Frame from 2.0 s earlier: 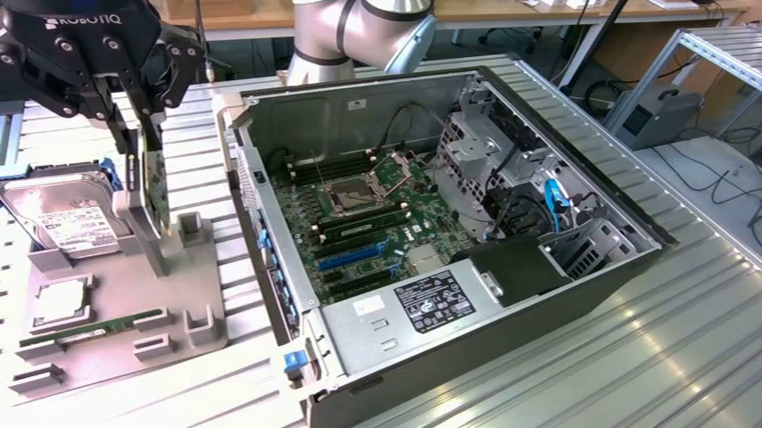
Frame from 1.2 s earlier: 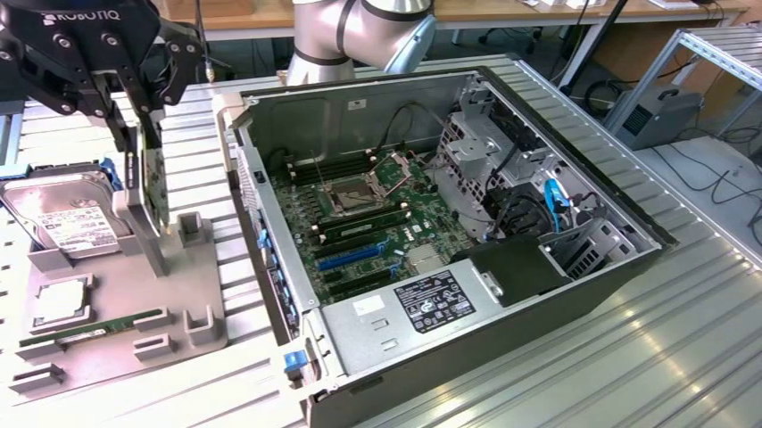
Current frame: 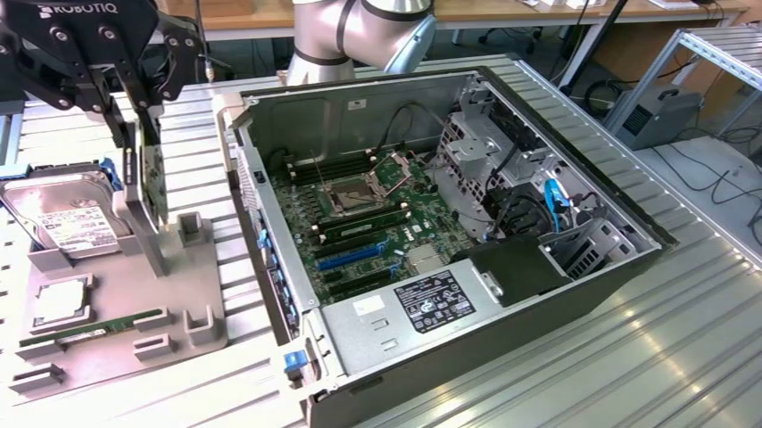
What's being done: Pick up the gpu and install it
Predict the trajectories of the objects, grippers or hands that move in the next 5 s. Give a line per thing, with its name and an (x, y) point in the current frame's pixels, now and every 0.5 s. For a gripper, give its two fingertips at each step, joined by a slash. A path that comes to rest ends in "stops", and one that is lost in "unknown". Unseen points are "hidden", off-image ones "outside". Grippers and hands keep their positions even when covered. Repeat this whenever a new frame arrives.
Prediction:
graphics card: (141, 168) (141, 167) (141, 166) (141, 166) (143, 165) (150, 165) (157, 164) (164, 164) (170, 162) (175, 160) (179, 160)
gripper: (152, 137)/(129, 140) (151, 135)/(128, 138) (151, 135)/(128, 138) (151, 135)/(128, 138) (156, 134)/(133, 137) (160, 134)/(138, 136) (166, 133)/(144, 136) (173, 132)/(151, 135) (178, 131)/(157, 134) (184, 130)/(162, 133) (190, 130)/(168, 132)

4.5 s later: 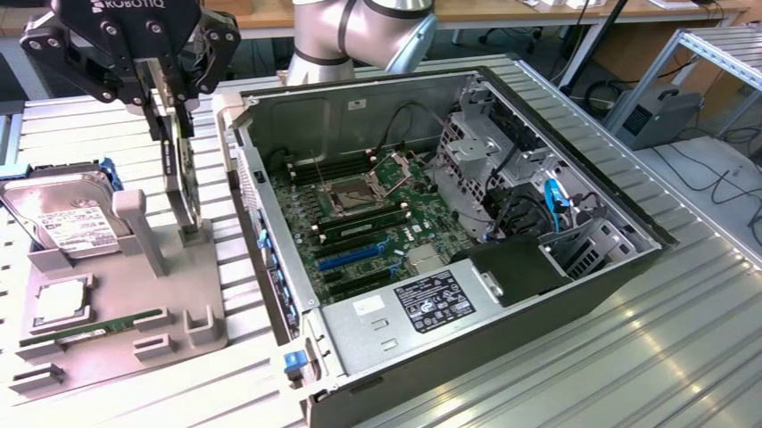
graphics card: (175, 160) (179, 160) (182, 159) (186, 158) (189, 157) (195, 155) (201, 155) (205, 154) (211, 153) (216, 152) (221, 152)
gripper: (184, 130)/(162, 133) (190, 130)/(168, 132) (193, 129)/(171, 132) (196, 129)/(174, 131) (198, 128)/(177, 131) (202, 128)/(181, 130) (207, 127)/(186, 130) (211, 127)/(191, 129) (216, 126)/(196, 128) (221, 125)/(201, 128) (226, 124)/(206, 127)

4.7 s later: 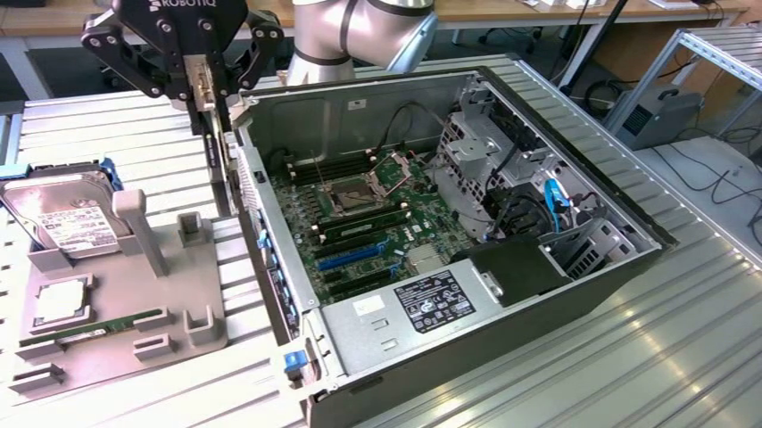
graphics card: (218, 152) (222, 151) (227, 150) (231, 150) (236, 149) (242, 148) (248, 147) (253, 146) (259, 146) (264, 145) (270, 144)
gripper: (223, 125)/(203, 127) (228, 124)/(208, 127) (233, 123)/(213, 126) (237, 123)/(217, 125) (241, 122)/(221, 125) (246, 122)/(226, 124) (250, 121)/(231, 123) (256, 120)/(237, 122) (263, 119)/(244, 121) (269, 118)/(250, 121) (274, 118)/(255, 120)

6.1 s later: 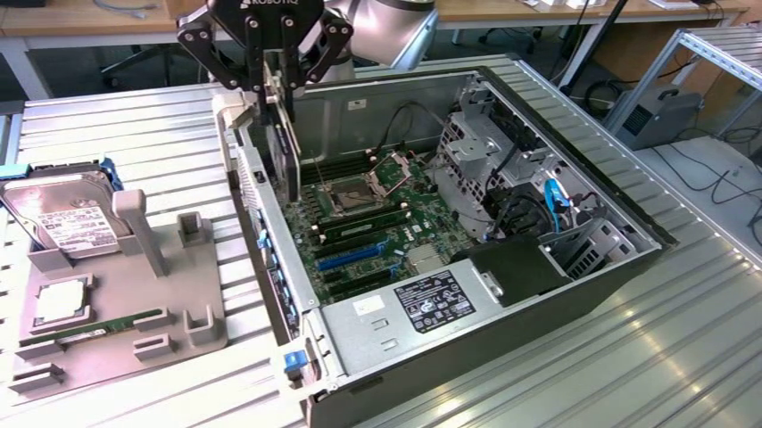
graphics card: (282, 143) (287, 142) (292, 142) (296, 142) (301, 141) (305, 141) (310, 141) (314, 140) (321, 140) (327, 140) (334, 141)
gripper: (285, 116)/(266, 118) (290, 115)/(271, 118) (294, 115)/(276, 117) (299, 114)/(281, 116) (303, 114)/(285, 116) (307, 114)/(289, 116) (311, 113)/(293, 116) (314, 113)/(296, 115) (318, 113)/(301, 115) (325, 113)/(308, 115) (334, 113)/(317, 115)

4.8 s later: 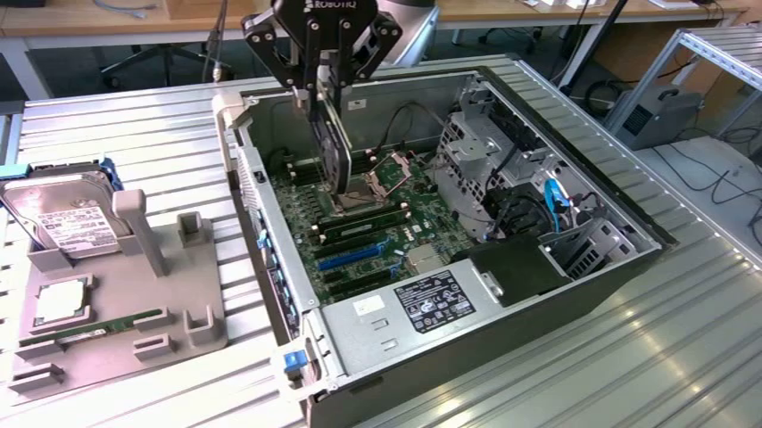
graphics card: (331, 140) (337, 141) (344, 142) (350, 143) (357, 144) (363, 144) (369, 144) (374, 144) (379, 144) (383, 144) (387, 144)
gripper: (330, 113)/(313, 115) (338, 113)/(321, 115) (343, 116)/(327, 118) (350, 117)/(333, 119) (355, 118)/(339, 120) (360, 119)/(345, 121) (366, 119)/(350, 121) (371, 120)/(356, 122) (376, 120)/(360, 122) (380, 121)/(365, 123) (386, 121)/(371, 123)

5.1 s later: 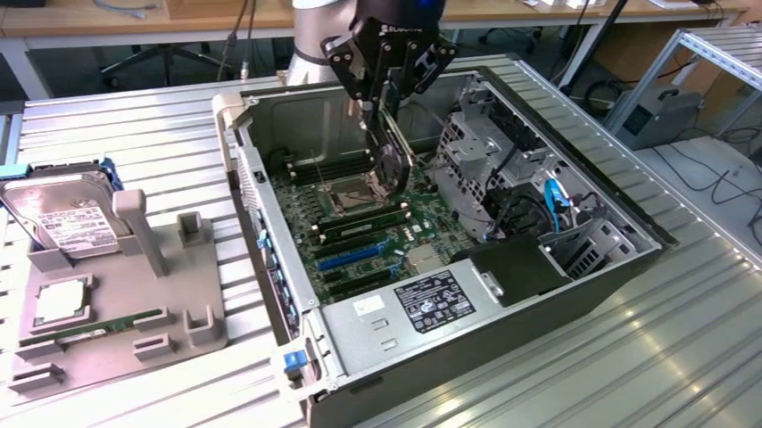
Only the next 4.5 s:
graphics card: (388, 144) (395, 144) (402, 143) (408, 143) (414, 143) (419, 143) (425, 143) (430, 143) stops
gripper: (387, 121)/(372, 123) (392, 122)/(378, 124) (399, 122)/(385, 124) (406, 122)/(392, 124) (413, 122)/(399, 124) (419, 122)/(405, 124) (425, 122)/(411, 124) (430, 121)/(417, 123) stops

